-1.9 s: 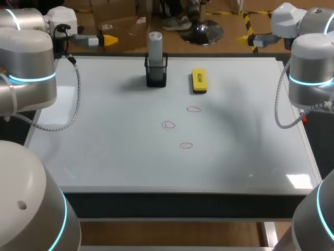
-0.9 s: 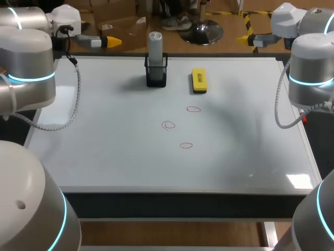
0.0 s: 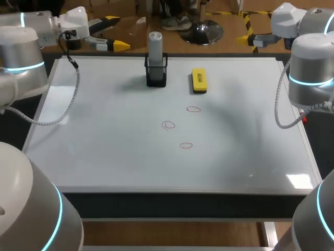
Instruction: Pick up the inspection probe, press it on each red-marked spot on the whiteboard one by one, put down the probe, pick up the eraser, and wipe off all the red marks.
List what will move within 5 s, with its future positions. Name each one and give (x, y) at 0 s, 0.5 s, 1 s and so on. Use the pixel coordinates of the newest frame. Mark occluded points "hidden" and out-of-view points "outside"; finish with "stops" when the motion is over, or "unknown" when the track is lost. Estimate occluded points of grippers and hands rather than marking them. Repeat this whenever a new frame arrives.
grey inspection probe: (156, 56) (156, 56) (156, 56) (156, 56) (156, 56) (156, 55) (156, 53) (156, 45) (153, 39) (144, 35) (136, 31)
robot's left gripper: (124, 30) (140, 33) (151, 37) (159, 40) (163, 43) (163, 43) (163, 41) (163, 33) (163, 25) (162, 17) (149, 10)

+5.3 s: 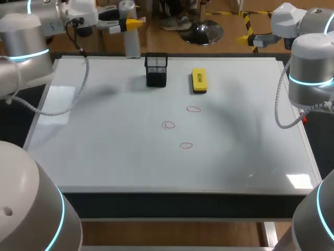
grey inspection probe: (130, 29) (118, 38) (106, 47) (100, 52) (98, 55) stops
robot's left gripper: (136, 15) (118, 24) (108, 33) (102, 42) stops
robot's right gripper: (253, 28) (253, 28) (253, 28) (253, 28) (253, 28) (240, 31) (230, 32) (228, 39) (226, 41) (226, 40) (212, 47)

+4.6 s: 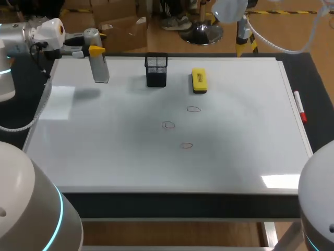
yellow whiteboard eraser: (199, 81) (199, 81) (199, 81) (199, 81) (199, 81) (199, 81) (199, 81) (199, 81) (199, 81) (201, 78) (218, 75)
robot's right gripper: (226, 40) (211, 48) (209, 61) (205, 69) (205, 70) (202, 76) (201, 79) (203, 80) (202, 80) (202, 78) (217, 72)

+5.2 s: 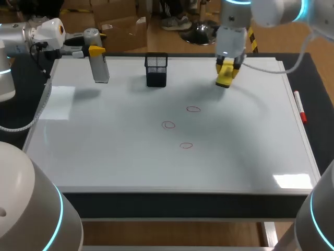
grey inspection probe: (97, 56) (97, 56) (97, 56) (100, 58) (113, 68) (130, 81) (148, 93) (161, 98) (166, 99) stops
yellow whiteboard eraser: (226, 74) (249, 79) (263, 83) stops
robot's left gripper: (101, 42) (101, 42) (101, 42) (101, 42) (116, 52) (137, 67) (156, 80) (170, 84) (174, 87) (174, 87) (173, 90)
robot's right gripper: (227, 73) (251, 79) (264, 82) stops

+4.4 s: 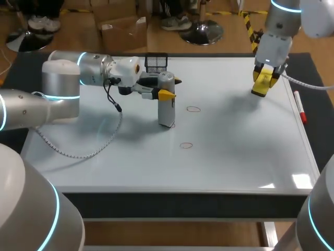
grey inspection probe: (166, 99) (166, 100) (166, 101) (165, 101) (162, 100) (156, 99) (144, 98) (123, 99) (103, 105) (89, 112) (86, 115)
robot's left gripper: (175, 87) (173, 90) (173, 90) (173, 90) (170, 88) (164, 87) (151, 86) (129, 87) (109, 91) (94, 98) (91, 99)

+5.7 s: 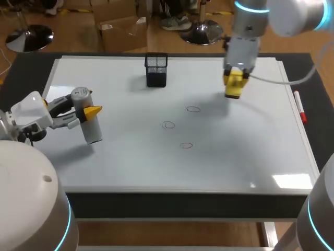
yellow whiteboard eraser: (235, 84) (200, 92) (192, 95) (187, 98) (174, 107) (159, 117) (156, 121) (158, 121) (169, 123) (178, 123) (181, 112)
robot's right gripper: (234, 84) (199, 91) (192, 94) (191, 95) (170, 108) (159, 115) (156, 119) (159, 120) (169, 122) (178, 123) (182, 112)

